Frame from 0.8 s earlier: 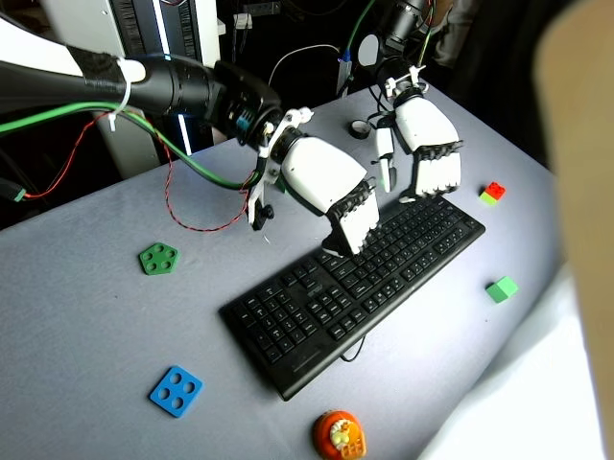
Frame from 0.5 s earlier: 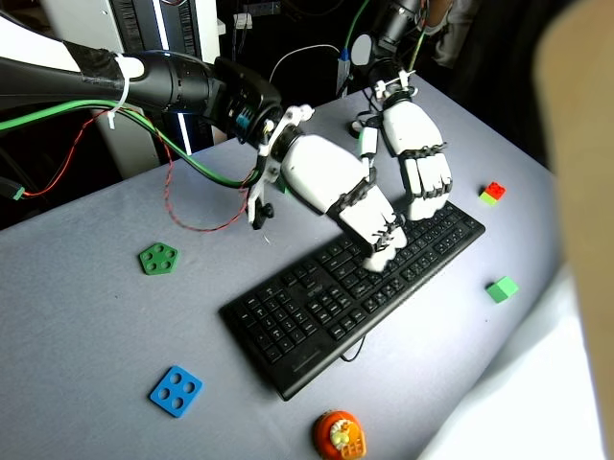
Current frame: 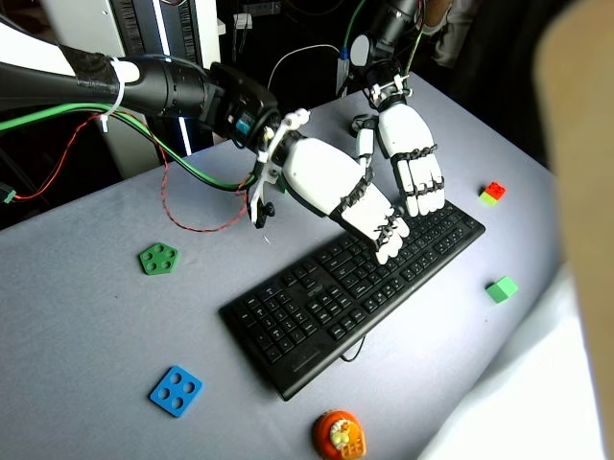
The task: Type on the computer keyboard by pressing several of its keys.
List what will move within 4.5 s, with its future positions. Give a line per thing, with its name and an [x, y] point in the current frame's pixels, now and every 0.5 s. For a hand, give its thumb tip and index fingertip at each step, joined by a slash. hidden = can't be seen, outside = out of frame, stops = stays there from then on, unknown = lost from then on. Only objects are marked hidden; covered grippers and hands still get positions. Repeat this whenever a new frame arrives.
left white robot hand: [349, 201]/[405, 234] [352, 207]/[399, 236] [354, 213]/[393, 239] [357, 218]/[388, 241] [355, 219]/[390, 247] [354, 220]/[393, 253] [344, 221]/[387, 259] [323, 223]/[367, 264] [301, 225]/[348, 269] [288, 226]/[337, 272]
right white robot hand: [363, 176]/[413, 215] [365, 181]/[411, 219] [368, 186]/[408, 224] [370, 191]/[405, 228] [375, 196]/[412, 231] [380, 201]/[420, 235] [384, 204]/[427, 236] [388, 203]/[435, 234] [391, 203]/[443, 231] [393, 202]/[448, 230]

